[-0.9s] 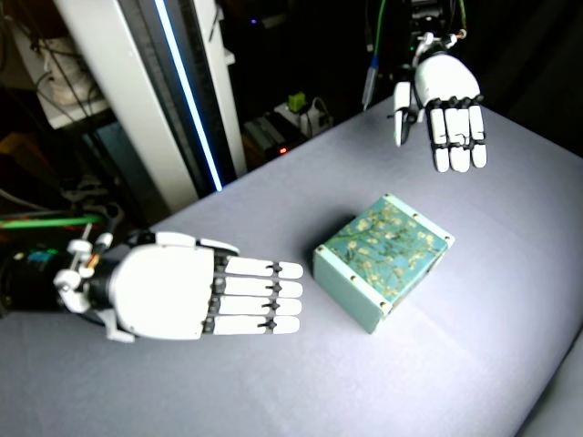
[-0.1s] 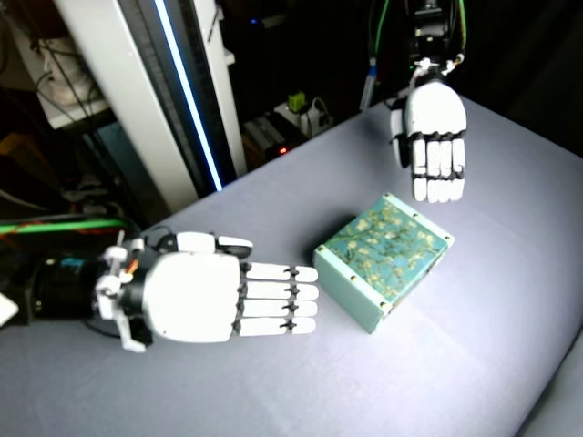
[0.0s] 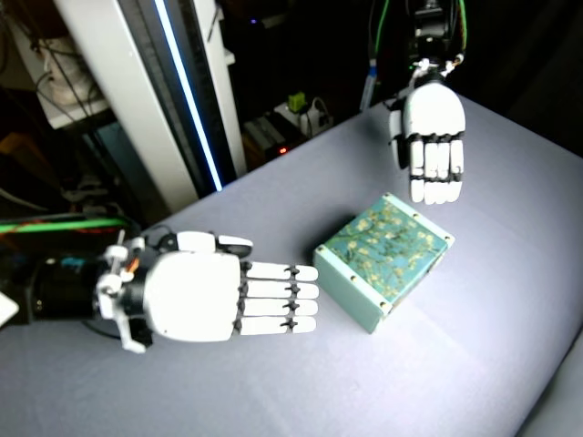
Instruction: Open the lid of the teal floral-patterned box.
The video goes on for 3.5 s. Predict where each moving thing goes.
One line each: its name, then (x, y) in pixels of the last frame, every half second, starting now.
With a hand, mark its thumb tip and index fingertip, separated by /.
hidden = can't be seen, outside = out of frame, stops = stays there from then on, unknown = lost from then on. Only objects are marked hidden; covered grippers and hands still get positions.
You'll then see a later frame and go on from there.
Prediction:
teal floral-patterned box: (383, 260) (383, 260) (383, 260) (388, 257) (394, 254) (400, 254) (400, 257) (399, 260)
left robot hand: (252, 246)/(317, 273) (257, 232)/(324, 268) (263, 234)/(329, 272) (269, 225)/(340, 265) (280, 213)/(356, 260) (299, 218)/(377, 276) (304, 229)/(382, 291) (309, 241)/(387, 307)
right robot hand: (402, 168)/(417, 201) (398, 175)/(406, 208) (398, 177)/(410, 211) (405, 176)/(421, 205) (414, 173)/(439, 201) (413, 181)/(463, 207) (431, 181)/(489, 206) (450, 181)/(514, 204)

